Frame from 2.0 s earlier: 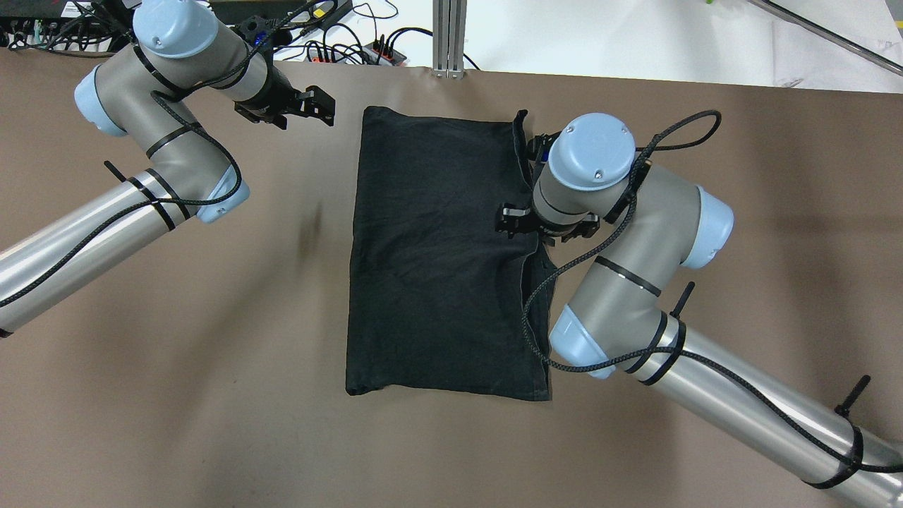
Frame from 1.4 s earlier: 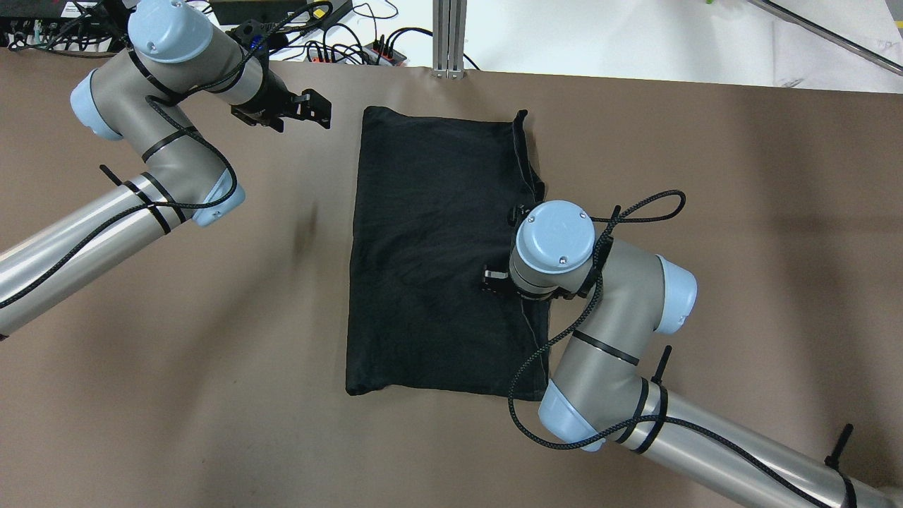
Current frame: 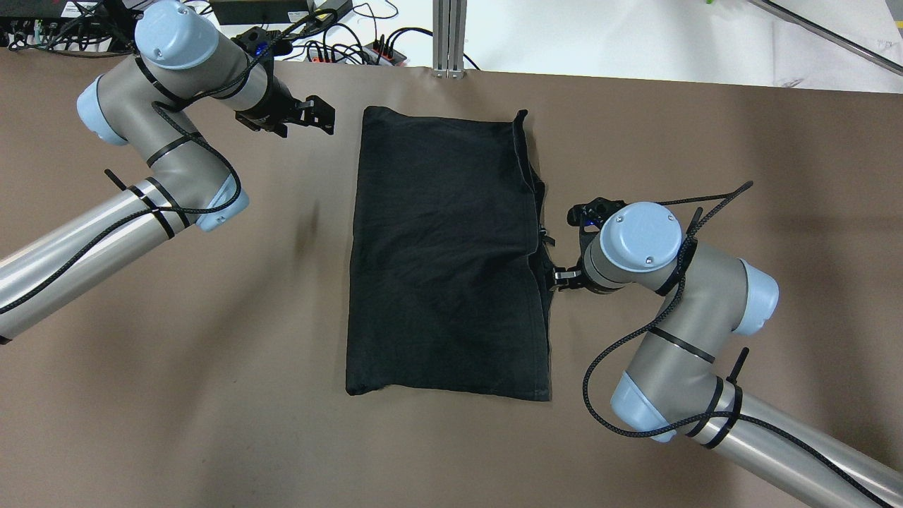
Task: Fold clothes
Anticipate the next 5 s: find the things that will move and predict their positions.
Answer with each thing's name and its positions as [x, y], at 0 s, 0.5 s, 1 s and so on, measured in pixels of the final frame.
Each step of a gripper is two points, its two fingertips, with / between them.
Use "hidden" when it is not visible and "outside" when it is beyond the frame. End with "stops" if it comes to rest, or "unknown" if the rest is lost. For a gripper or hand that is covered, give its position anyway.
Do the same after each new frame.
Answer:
robot's left gripper: [288, 133]/[331, 130] [288, 133]/[331, 130] [289, 133]/[331, 130] [288, 133]/[331, 130] [287, 134]/[329, 131] [280, 139]/[322, 136] [274, 144]/[316, 140] [285, 180]/[326, 168] [293, 272]/[332, 249] [306, 362]/[344, 335] [329, 395]/[366, 369]
robot's right gripper: [561, 286]/[608, 282] [511, 242]/[559, 242] [502, 188]/[546, 190] [508, 165]/[550, 166] [524, 158]/[566, 158] [562, 160]/[603, 156] [554, 155]/[597, 159] [534, 193]/[573, 213] [526, 247]/[562, 279] [516, 300]/[545, 336] [518, 313]/[546, 350]

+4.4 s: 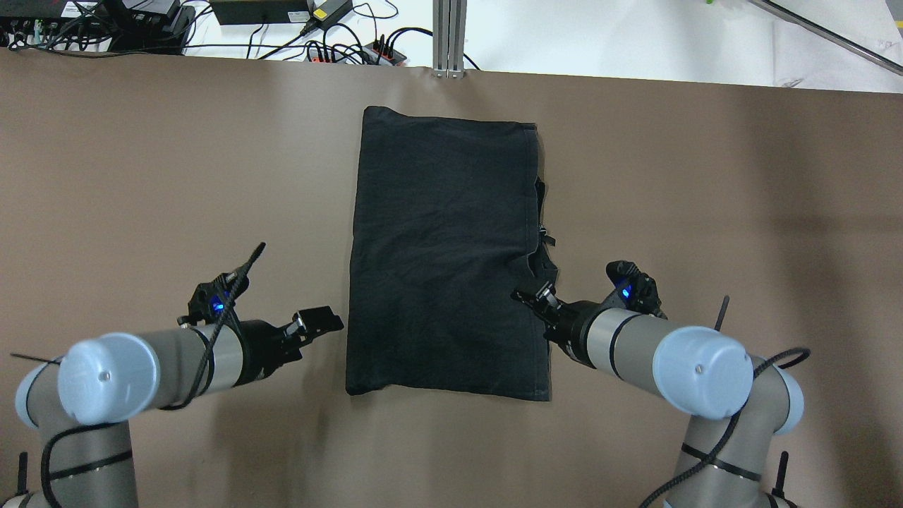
robot's left gripper: [303, 350]/[341, 323] [325, 395]/[363, 369] [340, 393]/[376, 365] [339, 390]/[374, 361] [349, 382]/[375, 361] [364, 370]/[365, 369] stops
robot's right gripper: [516, 293]/[546, 329] [518, 313]/[545, 350] [519, 314]/[546, 350] [518, 314]/[546, 350] [519, 314]/[546, 351] [519, 314]/[547, 351] [530, 332]/[559, 365] [518, 332]/[549, 362] [507, 323]/[536, 351] [509, 327]/[519, 338] [516, 329]/[518, 331]

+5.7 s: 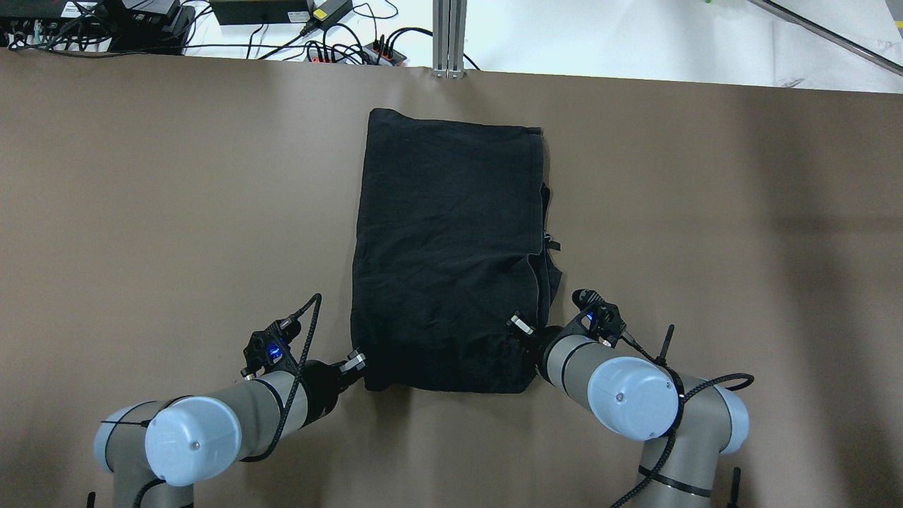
black garment: [451, 257] [460, 323] [461, 337] [472, 292] [473, 284] [475, 276] [477, 269] stops
robot's left gripper: [372, 364]/[373, 363] [355, 389]/[356, 388] [351, 348]/[352, 347] [367, 245]/[368, 244] [399, 189]/[400, 188] [407, 179]/[409, 178] [386, 166]/[423, 148] [357, 173]/[403, 152] [352, 176]/[398, 155] [310, 167]/[356, 150] [157, 129]/[207, 127]
robot's right gripper: [515, 331]/[517, 333] [511, 404]/[513, 406] [521, 402]/[524, 405] [543, 330]/[546, 332] [550, 281]/[553, 283] [542, 247]/[547, 249] [527, 198]/[565, 221] [506, 229]/[543, 249] [518, 245]/[529, 250] [560, 224]/[602, 232] [701, 202]/[754, 192]

